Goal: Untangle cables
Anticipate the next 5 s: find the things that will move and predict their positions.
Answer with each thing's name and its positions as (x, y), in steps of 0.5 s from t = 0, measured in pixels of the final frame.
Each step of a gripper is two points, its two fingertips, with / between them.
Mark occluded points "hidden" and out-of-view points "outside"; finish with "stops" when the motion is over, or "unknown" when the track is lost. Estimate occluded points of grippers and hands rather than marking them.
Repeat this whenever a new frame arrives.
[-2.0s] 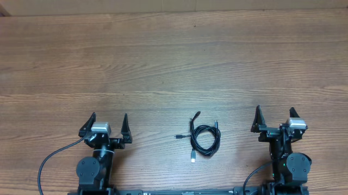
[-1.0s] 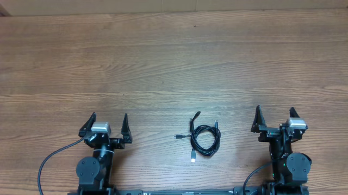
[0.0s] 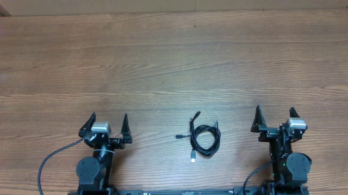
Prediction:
black coiled cable bundle: (203, 139) (203, 139) (203, 139) (203, 139) (203, 139) (203, 139) (203, 139) (203, 139) (202, 136) (197, 129) (190, 120)
robot's left gripper: (96, 114)/(125, 115) (96, 114)/(125, 115) (96, 114)/(125, 115) (108, 107)/(138, 118) (111, 96)/(142, 111) (137, 85)/(158, 98) (151, 114)/(166, 107) (164, 134)/(185, 121) (182, 138)/(197, 129) (190, 147)/(195, 143) (178, 117)/(178, 117)

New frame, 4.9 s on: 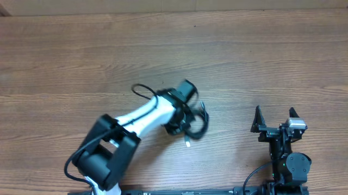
black coiled cable bundle: (194, 123) (173, 106) (171, 104) (171, 104) (171, 104) (171, 104) (171, 104) (174, 102) (173, 100) (170, 100) (172, 104)
robot's left gripper: (184, 128)/(184, 127) (159, 119)/(174, 108) (156, 113)/(180, 106) (148, 77)/(172, 84) (161, 83)/(172, 97) (166, 89)/(174, 100) (168, 94)/(172, 99) (168, 96)/(169, 96) (157, 98)/(179, 98) (158, 98)/(168, 99) (161, 102)/(162, 102)

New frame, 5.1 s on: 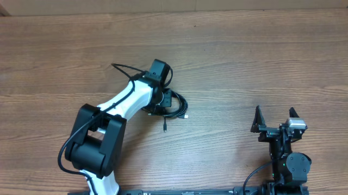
black coiled cable bundle: (172, 105) (178, 100) (181, 101) (187, 103) (189, 104) (195, 106) (200, 107) (204, 105) (207, 110) (204, 108) (200, 107)
robot's left gripper: (161, 104)/(161, 104) (169, 99)/(169, 99) (171, 100)/(171, 100) (175, 103)/(175, 103) (176, 103)/(176, 103) (182, 98)/(183, 98) (195, 102)/(195, 102) (197, 100)/(197, 100) (201, 103)/(201, 103) (197, 99)/(197, 99) (194, 92)/(194, 92)
robot's right gripper: (260, 107)/(290, 109) (260, 107)/(290, 109) (260, 107)/(290, 109) (243, 113)/(255, 111) (226, 130)/(231, 126) (227, 127)/(233, 119) (230, 121)/(233, 121) (227, 118)/(230, 119) (211, 109)/(213, 110) (205, 112)/(206, 113) (198, 113)/(198, 113)

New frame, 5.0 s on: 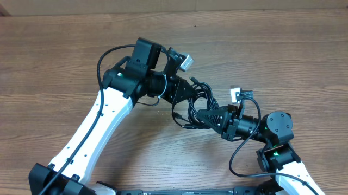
black coiled cable bundle: (200, 107) (186, 96) (170, 82) (180, 86) (190, 91) (195, 97) (197, 101) (197, 105) (194, 105) (190, 106) (189, 104)
robot's left gripper: (194, 92)/(194, 92) (179, 86)/(179, 86) (158, 76)/(158, 76) (169, 80)/(170, 80) (177, 85)/(177, 85) (183, 90)/(184, 89) (186, 86)/(186, 86) (184, 85)/(184, 85) (181, 90)/(181, 90) (159, 83)/(159, 83) (158, 88)/(158, 88)
robot's right gripper: (198, 113)/(198, 113) (197, 114)/(198, 113) (196, 115)/(199, 114) (197, 109)/(201, 112) (199, 104)/(202, 107) (202, 103)/(202, 103) (204, 110)/(204, 110) stops

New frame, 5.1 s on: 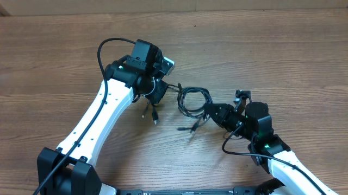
robot's left gripper: (159, 91)/(159, 91) (172, 100)/(172, 100) (159, 85)/(178, 101) (159, 82)/(181, 91) (160, 93)/(182, 91) (170, 106)/(190, 102) (175, 108)/(191, 104) (185, 110)/(185, 109) (178, 108)/(178, 108) stops
robot's right gripper: (206, 105)/(206, 105) (205, 99)/(206, 99) (206, 106)/(206, 106) (205, 106)/(205, 106) (204, 107)/(204, 107) (204, 107)/(204, 107) (203, 108)/(203, 108) (202, 111)/(202, 111) (202, 116)/(206, 119) (200, 108)/(204, 113) (200, 103)/(201, 112)

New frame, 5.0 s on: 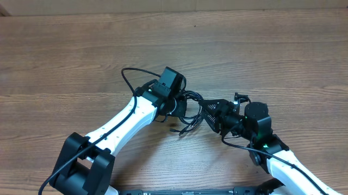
black coiled cable bundle: (188, 110) (194, 116) (197, 118) (200, 122) (201, 122) (199, 114) (200, 113) (201, 114) (201, 116) stops
robot's left gripper: (180, 108)/(180, 108) (187, 114)/(187, 114) (193, 116)/(193, 116) (201, 124)/(201, 124) (199, 116)/(199, 116) (194, 112)/(194, 112) (193, 111)/(194, 111) (196, 112)/(196, 112) (199, 115)/(199, 115) stops
robot's right gripper: (200, 103)/(201, 112) (206, 102)/(207, 109) (207, 105)/(208, 109) (214, 111)/(214, 111) (218, 119)/(218, 121) (215, 120)/(216, 124) (213, 109)/(215, 123) (210, 104)/(206, 118) (212, 108)/(211, 113) (212, 104)/(210, 108) (212, 111)/(212, 111)

